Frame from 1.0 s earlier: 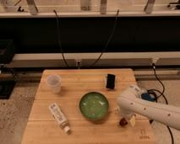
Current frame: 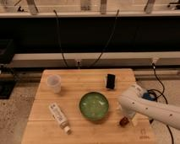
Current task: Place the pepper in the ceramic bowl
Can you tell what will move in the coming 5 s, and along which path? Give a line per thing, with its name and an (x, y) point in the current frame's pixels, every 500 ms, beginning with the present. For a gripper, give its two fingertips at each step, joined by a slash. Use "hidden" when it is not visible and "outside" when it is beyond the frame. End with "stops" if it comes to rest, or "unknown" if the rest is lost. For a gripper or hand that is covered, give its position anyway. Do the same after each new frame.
dark red pepper: (125, 121) (125, 121) (124, 120) (121, 120) (117, 117) (111, 115) (108, 114) (106, 114) (104, 113) (103, 113) (102, 113)
robot's right gripper: (133, 126)/(116, 112) (136, 127)/(119, 112) (133, 125)/(124, 117) (126, 119)/(125, 119) (121, 116)/(120, 115) (114, 113)/(113, 113) (110, 112)/(109, 111) (108, 111)/(107, 111) (106, 111)/(105, 110) (105, 111)/(104, 110) (103, 111)/(102, 110)

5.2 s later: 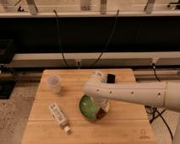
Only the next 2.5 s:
robot's right gripper: (104, 111)/(101, 110) (105, 112)/(99, 109) (105, 112)/(98, 109) (106, 112)/(98, 108) (105, 112)/(98, 109) (108, 113)/(96, 107)

